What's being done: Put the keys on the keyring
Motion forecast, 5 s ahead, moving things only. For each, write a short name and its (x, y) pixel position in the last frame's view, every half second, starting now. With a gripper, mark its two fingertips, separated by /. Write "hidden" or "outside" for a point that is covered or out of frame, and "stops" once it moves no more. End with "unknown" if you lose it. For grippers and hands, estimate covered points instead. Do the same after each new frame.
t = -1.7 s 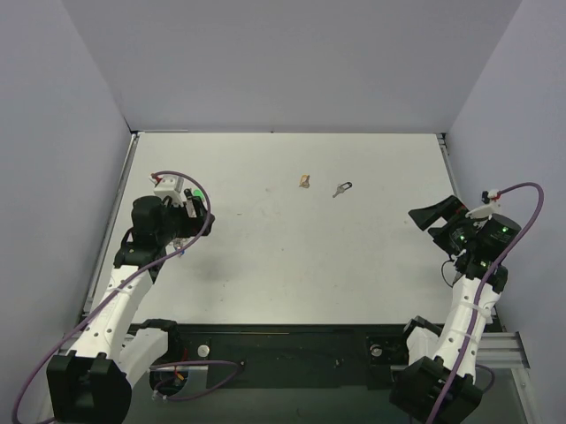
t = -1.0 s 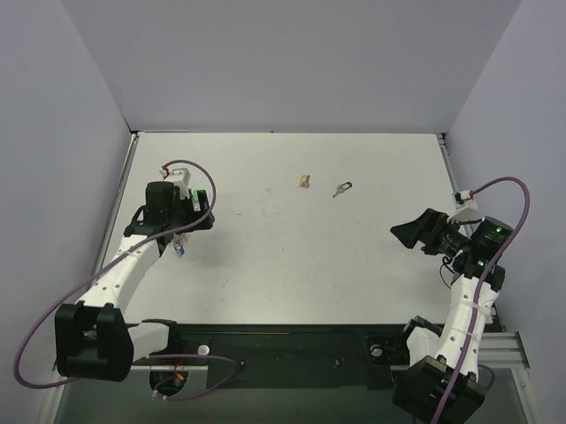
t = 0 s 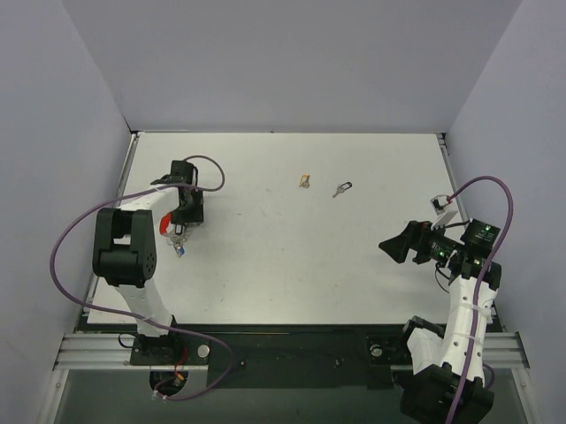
robot's left gripper: (184, 225)/(198, 224) (186, 225)/(194, 225) (194, 223)/(198, 223) (188, 214)/(195, 214) (187, 213)/(197, 213) (186, 215)/(196, 215) (185, 215)/(197, 216) (183, 216)/(193, 216) (182, 217)/(189, 217) (178, 220)/(188, 218) (181, 221)/(189, 218)

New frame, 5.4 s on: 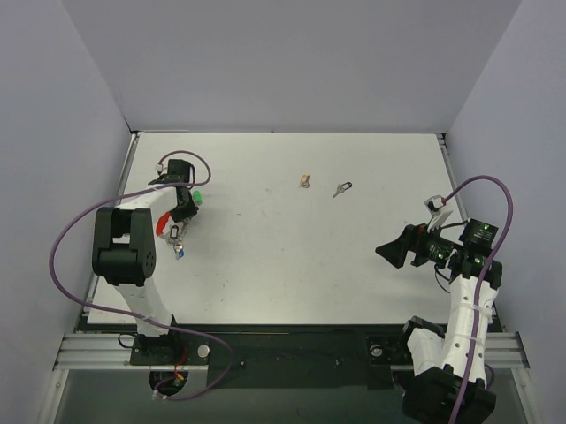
metal keyring holder with red handle and tagged keys: (175, 226) (175, 226) (175, 226) (175, 226) (175, 226) (176, 226) (178, 224) (189, 223) (223, 230) (256, 243) (277, 254)
robot's left gripper: (182, 221)/(188, 218) (183, 220)/(186, 218) (183, 223)/(187, 221) (183, 222)/(186, 221) (183, 222)/(185, 221) (184, 221)/(184, 221) (185, 218)/(185, 218) (195, 213)/(195, 213) (223, 219)/(223, 219) (255, 231)/(255, 231) (282, 239)/(282, 239)
robot's right gripper: (377, 249)/(397, 241) (376, 250)/(396, 242) (376, 250)/(396, 242) (376, 250)/(396, 242) (376, 251)/(396, 243) (375, 252)/(396, 243) (376, 252)/(396, 243) (375, 252)/(396, 243) (375, 254)/(394, 244) (373, 260)/(392, 247) (369, 269)/(386, 252)

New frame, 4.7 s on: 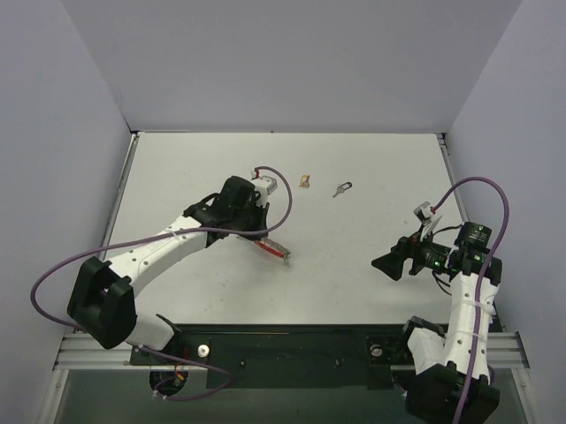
metal keyring holder with red handle and tagged keys: (268, 246) (283, 259) (297, 271) (306, 273) (310, 271) (310, 270) (310, 270) (310, 270) (310, 270) (308, 270) (304, 269)
robot's left gripper: (267, 234)/(267, 234) (288, 241)/(288, 241) (300, 254)/(300, 254) (303, 266)/(303, 266) (298, 261)/(298, 261) (279, 263)/(295, 271) (287, 276)/(296, 278) (287, 277)/(297, 278) (291, 271)/(300, 272) (295, 266)/(306, 268) (255, 256)/(276, 255)
robot's right gripper: (372, 262)/(391, 248) (367, 275)/(383, 255) (366, 287)/(374, 261) (367, 294)/(372, 266) (365, 297)/(372, 269) (366, 296)/(373, 269) (366, 297)/(374, 269) (366, 297)/(374, 269) (366, 297)/(374, 270) (366, 297)/(373, 270) (342, 284)/(349, 264)

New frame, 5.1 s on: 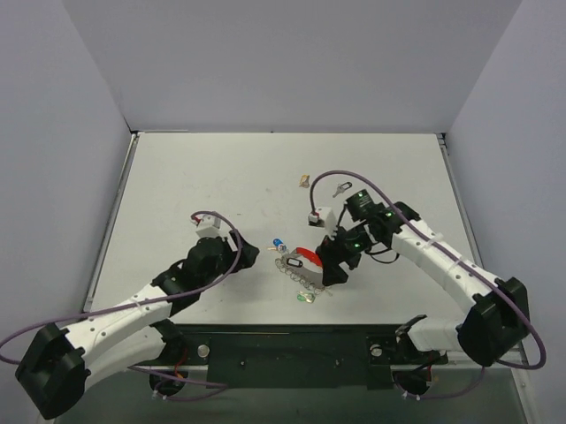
metal keyring holder with red handle and tagged keys: (303, 269) (303, 269) (303, 269) (303, 269) (302, 266) (300, 263) (304, 248) stops
robot's left gripper: (238, 254)/(258, 250) (227, 258)/(245, 253) (227, 260)/(246, 255) (228, 260)/(246, 255) (229, 260)/(247, 256) (245, 254)/(259, 257) (273, 249)/(283, 262) (284, 244)/(295, 255) (292, 236)/(302, 246) (297, 234)/(305, 241) (300, 235)/(305, 240)
robot's right gripper: (325, 282)/(334, 263) (299, 277)/(308, 271) (298, 277)/(307, 272) (301, 279)/(307, 275) (303, 279)/(305, 277) (301, 268)/(303, 268) (305, 238)/(306, 239) (306, 237)/(307, 238) stops

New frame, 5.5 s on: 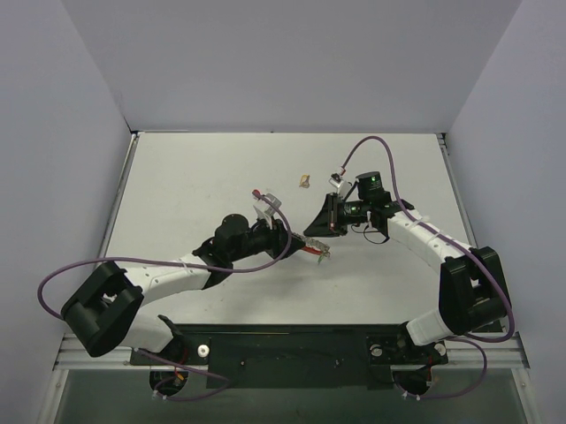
metal keyring holder with red handle and tagged keys: (306, 246) (308, 245) (308, 246) (301, 259) (303, 268) (306, 272) (307, 273) (309, 274) (308, 275) (306, 277) (303, 279)
robot's left gripper: (300, 240)/(305, 243) (303, 240)/(306, 242) (304, 243)/(304, 243) (297, 252)/(297, 252) (300, 257)/(300, 257) (302, 261)/(302, 261) stops
robot's right gripper: (305, 233)/(306, 234) (305, 233)/(306, 233) (305, 234)/(306, 235) (311, 235)/(316, 237) (319, 269)/(322, 259) (311, 269)/(313, 263) (308, 266)/(310, 262) (307, 263)/(308, 261) (308, 262)/(309, 261) (309, 265)/(310, 263) (315, 283)/(315, 277)

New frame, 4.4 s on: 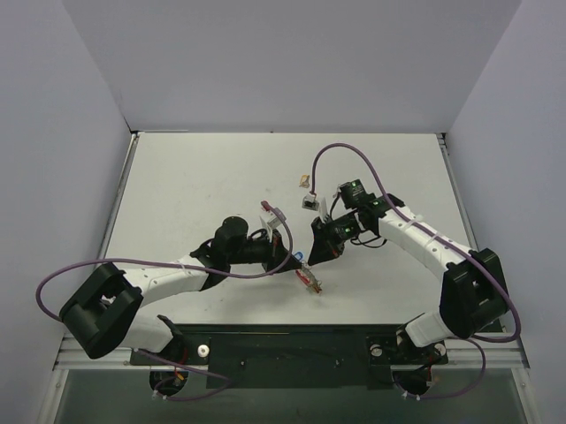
robot's left gripper: (301, 265)/(301, 265) (302, 265)/(302, 265) (302, 266)/(302, 266) (304, 261)/(304, 261) (313, 262)/(313, 262) (314, 265)/(314, 265) stops
robot's right gripper: (309, 263)/(309, 262) (313, 277)/(313, 273) (321, 273)/(320, 264) (333, 273)/(330, 248) (321, 271)/(319, 252) (316, 262)/(317, 253) (316, 263)/(316, 258) (316, 267)/(316, 263) (316, 269)/(316, 265) (318, 273)/(318, 263) (314, 266)/(319, 256)

